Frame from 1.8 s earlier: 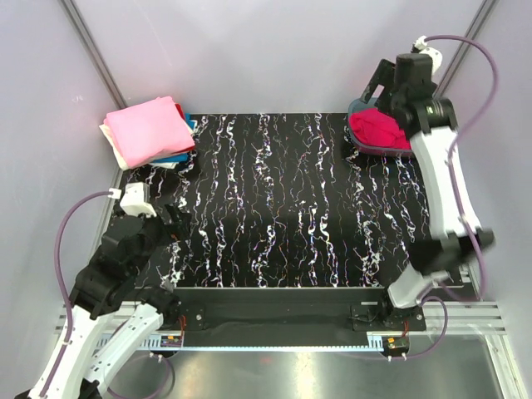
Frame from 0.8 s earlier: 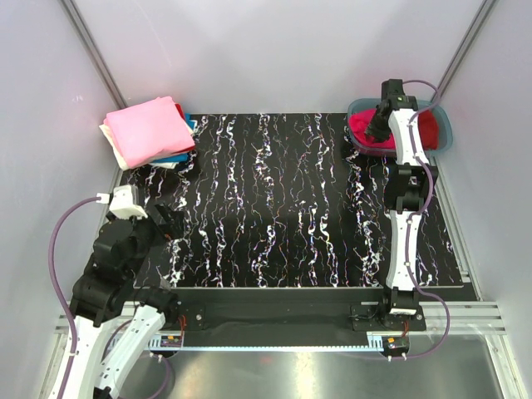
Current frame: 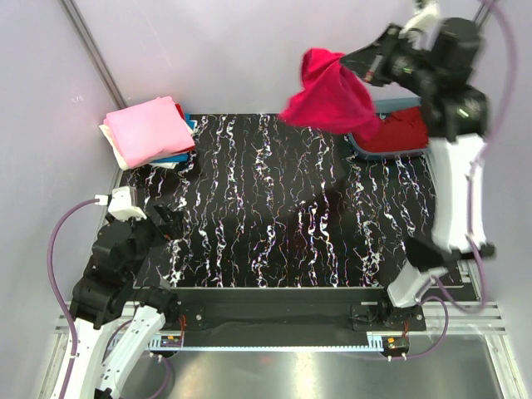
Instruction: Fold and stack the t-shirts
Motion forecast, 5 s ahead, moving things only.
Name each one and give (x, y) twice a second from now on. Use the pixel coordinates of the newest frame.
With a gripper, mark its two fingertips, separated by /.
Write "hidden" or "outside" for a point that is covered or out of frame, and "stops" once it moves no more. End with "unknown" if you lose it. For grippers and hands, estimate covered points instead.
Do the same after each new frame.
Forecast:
bright pink-red t-shirt: (331, 96) (324, 186) (338, 221) (338, 222) (338, 222) (311, 225) (269, 232) (261, 234) stops
robot's left gripper: (152, 216)/(182, 211) (151, 217)/(182, 211) (162, 216)/(192, 211) (241, 244)/(267, 250) (268, 255)/(291, 262) (257, 234)/(257, 234) (201, 231)/(227, 228) (248, 276)/(267, 280) (267, 288)/(284, 293) (258, 289)/(274, 293) (265, 288)/(265, 288)
robot's right gripper: (344, 59)/(344, 59) (355, 140)/(368, 151) (369, 168)/(390, 187) (349, 210)/(371, 227) (347, 213)/(369, 229) (347, 214)/(369, 230) (345, 216)/(367, 231) (311, 243)/(337, 251) (313, 246)/(339, 254) stops

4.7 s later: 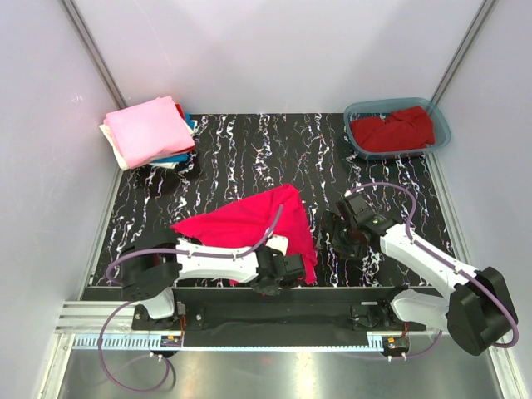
bright pink-red t-shirt: (261, 234) (260, 235) (258, 239) (257, 245) (252, 249) (252, 249) (251, 247) (251, 238) (259, 234) (271, 249) (258, 237)
robot's left gripper: (264, 288)/(267, 289) (273, 251)/(273, 251) (224, 213)/(224, 213) (202, 217)/(202, 217) (193, 223)/(193, 223) (194, 222)/(194, 222) (194, 221)/(194, 221) (180, 199)/(180, 199) (121, 191)/(121, 191) (64, 216)/(64, 216) (142, 136)/(142, 136)
robot's right gripper: (315, 248)/(340, 256) (315, 246)/(340, 254) (311, 241)/(336, 249) (261, 240)/(287, 240) (225, 239)/(247, 233) (232, 243)/(244, 239) (243, 240)/(243, 240) (292, 192)/(292, 192) (456, 183)/(456, 183) (511, 198)/(511, 198) (343, 115)/(343, 115)

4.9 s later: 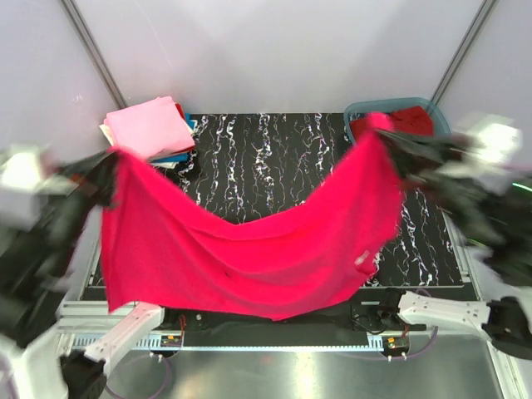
bright pink-red t-shirt: (256, 241) (274, 208) (274, 209) (274, 209) (274, 205) (274, 199) (274, 199) (274, 199) (274, 199) (274, 197) (276, 195)
robot's left gripper: (118, 147)/(118, 147) (154, 141)/(182, 134) (157, 178)/(185, 168) (186, 223)/(210, 212) (189, 233)/(211, 221) (190, 233)/(211, 220) (184, 230)/(206, 216) (179, 231)/(201, 217) (180, 231)/(201, 217) (180, 236)/(201, 220) (185, 253)/(203, 236)
robot's right gripper: (375, 126)/(375, 126) (322, 81)/(347, 79) (327, 126)/(352, 130) (324, 192)/(348, 200) (321, 176)/(345, 181) (317, 162)/(340, 167) (337, 193)/(363, 201) (325, 269)/(350, 277) (333, 280)/(350, 285) (342, 276)/(342, 276) (354, 246)/(354, 246)

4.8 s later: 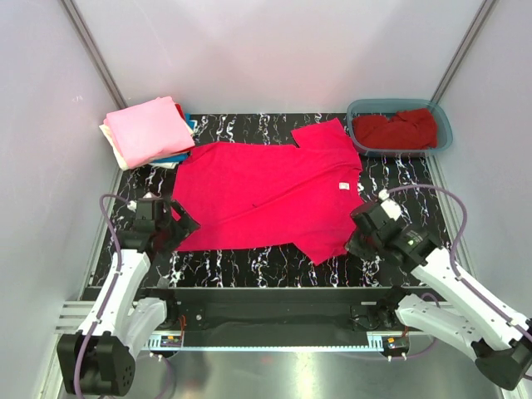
bright pink-red t-shirt: (274, 195) (279, 195) (281, 197) (281, 198) (281, 199) (282, 199) (282, 202) (277, 203) (281, 196) (282, 193) (282, 192)
robot's left gripper: (180, 243)/(199, 226) (191, 259)/(212, 244) (192, 275)/(213, 261) (184, 277)/(203, 263) (192, 266)/(196, 264) (195, 253)/(195, 253) (182, 248)/(182, 248) (178, 245)/(178, 245) (179, 226)/(179, 226) (180, 224)/(180, 224) (179, 220)/(179, 220)
robot's right gripper: (347, 247)/(347, 247) (374, 240)/(374, 240) (383, 238)/(383, 238) (377, 241)/(377, 241) (375, 242)/(375, 242) (372, 247)/(372, 247) (367, 257)/(367, 257) (364, 248)/(364, 248) (356, 205)/(356, 205) (358, 187)/(358, 187) (358, 186)/(358, 186)

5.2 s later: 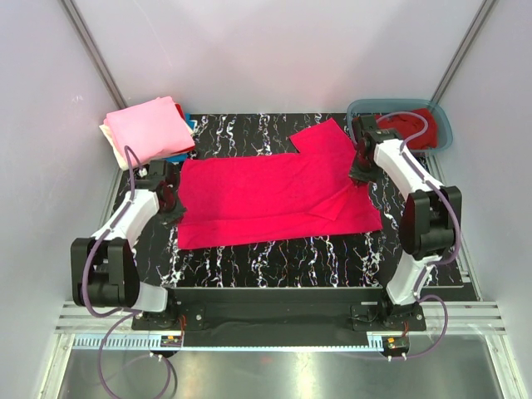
robot's left gripper: (179, 220)/(179, 220) (179, 214)/(184, 212) (157, 215)/(185, 205) (153, 217)/(182, 207) (152, 216)/(181, 206) (152, 216)/(181, 206) (152, 216)/(181, 206) (152, 217)/(181, 207) (162, 230)/(188, 216) (174, 245)/(196, 228) (173, 248)/(193, 229)
robot's right gripper: (359, 186)/(359, 186) (354, 188)/(368, 193) (346, 185)/(368, 199) (330, 209)/(339, 216) (329, 211)/(334, 215) (329, 207)/(329, 207) (311, 179)/(318, 184) (317, 172)/(331, 179) (344, 225)/(359, 237) (367, 229)/(377, 241) (369, 225)/(374, 232)

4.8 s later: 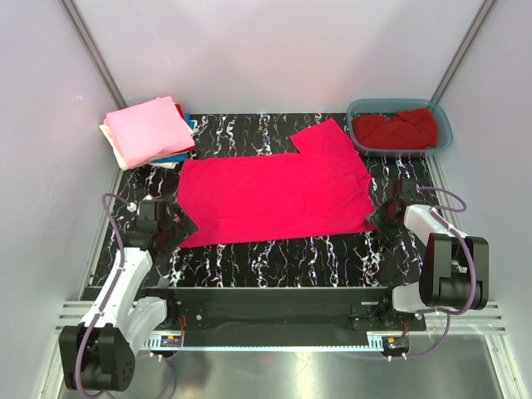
bright pink-red t-shirt: (282, 191) (282, 191) (282, 191) (282, 191) (284, 198) (286, 212) (288, 229) stops
robot's left gripper: (175, 246)/(196, 228) (172, 250)/(191, 232) (178, 248)/(188, 239) (184, 242)/(184, 242) (183, 239)/(183, 239) (181, 244)/(181, 244) (162, 263)/(176, 249) (148, 233)/(176, 218) (155, 224)/(182, 212) stops
robot's right gripper: (367, 226)/(375, 236) (372, 228)/(372, 228) (371, 228)/(371, 228) (370, 228)/(370, 228) (381, 227)/(381, 227) (384, 239)/(384, 239) (378, 235)/(395, 257) (356, 177)/(376, 196) (335, 125)/(354, 134) (322, 149)/(340, 154) (332, 154)/(333, 154)

